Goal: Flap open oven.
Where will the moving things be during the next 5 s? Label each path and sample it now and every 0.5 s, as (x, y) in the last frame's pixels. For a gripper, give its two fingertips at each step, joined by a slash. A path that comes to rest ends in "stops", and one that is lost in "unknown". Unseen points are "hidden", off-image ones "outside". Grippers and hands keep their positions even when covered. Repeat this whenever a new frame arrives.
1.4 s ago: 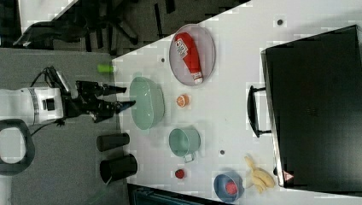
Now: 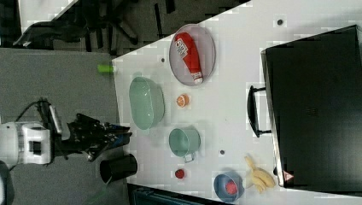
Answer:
oven door with black handle: (269, 112) (269, 112) (269, 112) (269, 112) (269, 112) (269, 112) (265, 111) (262, 111) (259, 110) stops
robot gripper: (130, 128)/(132, 134) (154, 128)/(158, 133) (200, 126)/(205, 129) (239, 121)/(244, 120) (253, 118)/(259, 116) (259, 115)/(267, 113) (255, 113)/(262, 112) (250, 112)/(256, 111) (247, 112)/(251, 112) (244, 116)/(249, 115) (232, 116)/(236, 116)

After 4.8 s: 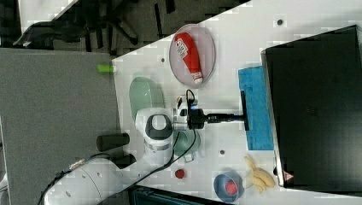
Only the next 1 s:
robot gripper: (243, 118)/(247, 118) (215, 112)/(219, 113) (187, 105)/(190, 107)

